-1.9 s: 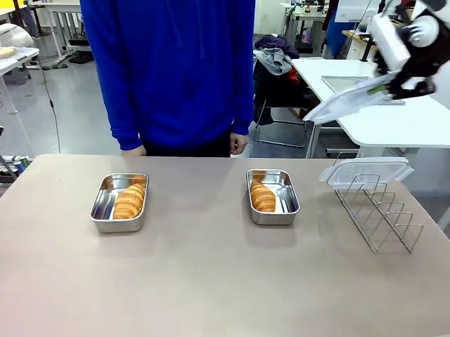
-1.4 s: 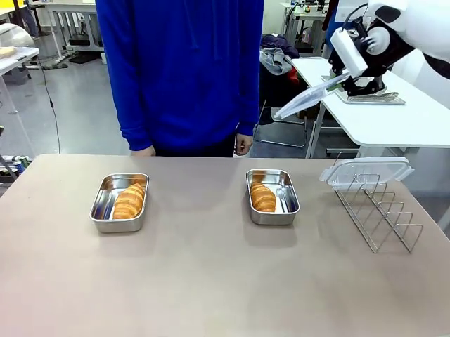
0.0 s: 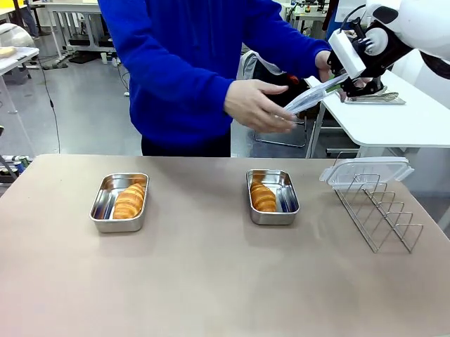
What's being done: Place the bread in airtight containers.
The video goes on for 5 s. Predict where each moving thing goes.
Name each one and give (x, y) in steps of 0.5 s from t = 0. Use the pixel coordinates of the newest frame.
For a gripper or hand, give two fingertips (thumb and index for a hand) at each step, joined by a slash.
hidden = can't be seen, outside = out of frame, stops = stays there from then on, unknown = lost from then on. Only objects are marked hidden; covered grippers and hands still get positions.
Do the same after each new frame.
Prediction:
clear plastic lid: (314, 95) (314, 95) (313, 94) (288, 96) (195, 117) (145, 149) (122, 182) (121, 194) stops
human hand on the left: (288, 88)/(295, 118) (292, 102)/(296, 110) (289, 101)/(293, 109) (257, 103)/(261, 112) (170, 119)/(172, 131) (117, 144)/(112, 155) (96, 175)/(86, 186) (97, 187)/(86, 198) (98, 186)/(86, 196) (100, 188)/(89, 194) (100, 189)/(91, 197)
human hand on the right: (326, 79)/(341, 91) (325, 81)/(334, 93) (326, 80)/(333, 93) (310, 82)/(307, 99) (225, 106)/(221, 126) (172, 141)/(178, 155) (147, 175)/(158, 186) (145, 189)/(156, 200) (146, 189)/(155, 201) (146, 191)/(149, 199) (143, 190)/(148, 200)
robot's right gripper: (326, 87)/(328, 91) (326, 87)/(329, 91) (322, 76)/(336, 99) (342, 48)/(356, 84) (413, 37)/(417, 70) outside outside outside (445, 98)/(449, 123) (389, 118)/(396, 143) (375, 144)/(389, 168)

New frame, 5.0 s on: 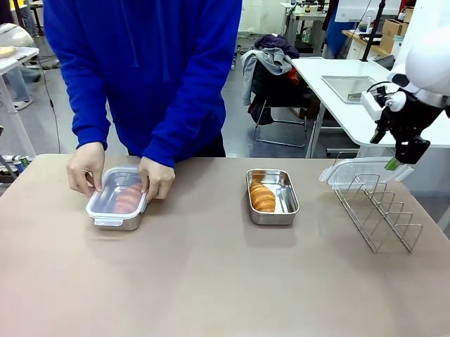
clear plastic lid: (367, 172) (367, 172) (367, 172) (367, 171) (367, 170) (377, 144) (369, 122) (349, 101) (332, 86) (324, 93) (324, 93)
human hand on the left: (100, 189)/(91, 197) (105, 185)/(90, 196) (104, 187)/(87, 197) (105, 188)/(88, 197) (103, 189)/(93, 196) (116, 175)/(107, 181) (131, 163)/(124, 169) (147, 152)/(142, 158) (168, 142)/(165, 148) (210, 131)/(207, 138) (264, 103)/(271, 115)
human hand on the right: (143, 190)/(148, 200) (145, 185)/(153, 200) (145, 187)/(154, 201) (145, 188)/(153, 200) (143, 190)/(148, 201) (116, 210)/(121, 219) (138, 194)/(143, 202) (191, 154)/(198, 162) (241, 124)/(248, 130) (274, 127)/(280, 126) (326, 88)/(329, 105)
robot's right gripper: (375, 144)/(389, 168) (370, 154)/(384, 178) (369, 165)/(372, 170) (370, 165)/(373, 170) (371, 166)/(372, 168) (381, 148)/(383, 151) (404, 89)/(405, 93) (376, 58)/(378, 62) (337, 84)/(340, 88) (334, 87)/(336, 91) (334, 87)/(336, 91)

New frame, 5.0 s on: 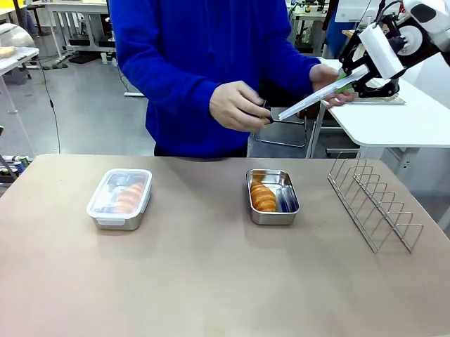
clear plastic lid: (324, 93) (324, 92) (324, 92) (325, 92) (325, 92) (319, 96) (300, 109) (284, 156) (273, 191) stops
human hand on the left: (264, 103)/(271, 115) (287, 102)/(294, 111) (302, 101)/(308, 108) (302, 102)/(309, 109) (303, 101)/(309, 108) (298, 97)/(305, 114) (279, 106)/(277, 122) (263, 151)/(254, 166) (252, 186)/(239, 199) (253, 187)/(243, 196) (249, 185)/(235, 196)
human hand on the right: (326, 88)/(329, 105) (328, 86)/(328, 100) (329, 85)/(328, 97) (328, 84)/(328, 97) (328, 84)/(328, 96) (333, 85)/(327, 99) (312, 98)/(303, 109) (298, 146)/(302, 157) (290, 182)/(304, 192) (290, 181)/(298, 191) (288, 177)/(298, 188)
robot's right gripper: (334, 87)/(336, 91) (334, 87)/(336, 91) (334, 86)/(336, 90) (334, 86)/(336, 90) (332, 79)/(341, 96) (351, 54)/(359, 80) (434, 49)/(438, 81) outside outside stops

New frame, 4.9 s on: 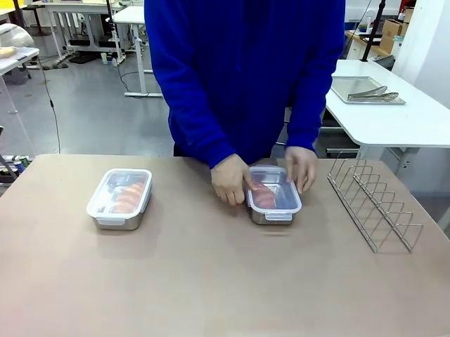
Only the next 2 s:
human hand on the left: (256, 189)/(240, 201) (222, 167)/(212, 176) (188, 145)/(184, 151) (163, 148)/(159, 153) (148, 154)/(144, 159)
human hand on the right: (289, 180)/(300, 192) (285, 163)/(293, 171) (281, 146)/(286, 150) (260, 146)/(265, 148) (245, 149)/(250, 150)

